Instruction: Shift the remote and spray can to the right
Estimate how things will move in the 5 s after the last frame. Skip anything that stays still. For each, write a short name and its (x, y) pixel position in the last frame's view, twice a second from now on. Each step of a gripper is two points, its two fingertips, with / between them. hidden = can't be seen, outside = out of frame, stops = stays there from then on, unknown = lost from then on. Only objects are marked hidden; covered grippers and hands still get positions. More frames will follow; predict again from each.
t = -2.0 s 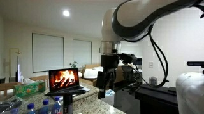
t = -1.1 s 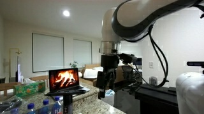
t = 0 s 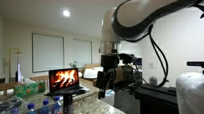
gripper: (111, 89)/(102, 97) (111, 89)/(102, 97) (111, 89)/(102, 97) (111, 89)/(102, 97) (111, 89)/(102, 97) (111, 89)/(102, 97) (107, 83)/(98, 89) (95, 71)/(91, 75) (91, 70)/(87, 74) (86, 73)/(82, 78) (70, 81)/(65, 87)

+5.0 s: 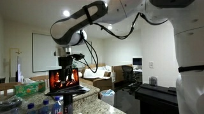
black remote control: (66, 92) (66, 92) (66, 92) (66, 92) (66, 92) (66, 92) (69, 90) (77, 89) (85, 93) (93, 98) (101, 99)
gripper: (70, 81)/(65, 87) (69, 86)/(64, 91) (71, 87)/(66, 91) (69, 91)/(67, 93) (69, 91)/(67, 93) (69, 91)/(68, 93) (72, 88)/(71, 89) (79, 86)/(78, 87) (86, 92)/(83, 93) (94, 97)/(90, 98) (103, 99)/(98, 100)

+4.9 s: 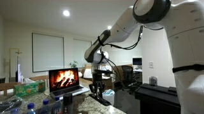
black remote control: (100, 99) (106, 97) (111, 97) (105, 111) (104, 113) stops
gripper: (101, 99)/(97, 100) (112, 98)/(108, 99) (114, 94)/(110, 96) (107, 92)/(103, 94) (96, 91)/(95, 91) (80, 81)/(79, 82) (71, 81)/(67, 85) (65, 92)/(60, 98) (63, 94)/(58, 100) (72, 95)/(68, 100) (72, 99)/(70, 102)

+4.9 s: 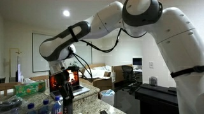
black spray can: (68, 106) (70, 104) (80, 98) (88, 96) (93, 96) (101, 97) (104, 96) (102, 96) (101, 97) stops
gripper: (73, 98)/(70, 102) (74, 96)/(72, 99) (85, 89)/(81, 91) (94, 87)/(90, 89) (97, 89)/(93, 90) (105, 90)/(100, 91) (108, 90)/(103, 90) (106, 90)/(101, 91) (105, 92)/(100, 93) (106, 91)/(98, 92) (103, 81)/(95, 82)

